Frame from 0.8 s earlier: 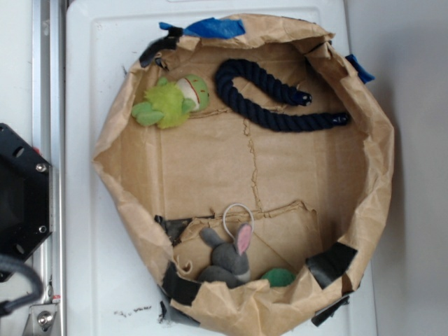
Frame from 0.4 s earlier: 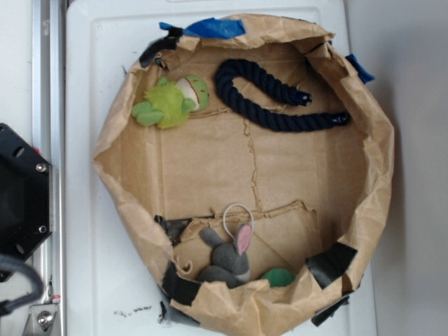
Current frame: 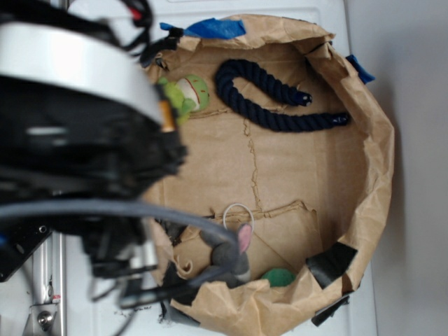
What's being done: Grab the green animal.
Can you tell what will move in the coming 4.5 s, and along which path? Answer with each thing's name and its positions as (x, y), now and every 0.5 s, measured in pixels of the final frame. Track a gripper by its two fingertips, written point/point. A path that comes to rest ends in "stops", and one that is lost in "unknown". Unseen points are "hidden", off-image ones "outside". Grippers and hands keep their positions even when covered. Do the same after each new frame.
green plush frog: (172, 102) hidden hidden hidden (172, 102) hidden (181, 102) (182, 101) (215, 126) (237, 145)
robot's right gripper: (122, 155)/(131, 255) (202, 143)/(240, 218) (220, 133)/(259, 192) (193, 105)/(230, 163) (181, 80)/(215, 138) (181, 89)/(201, 146) (187, 101)/(202, 152) (187, 107)/(198, 142) (213, 114)/(223, 150) (252, 145)/(259, 192)

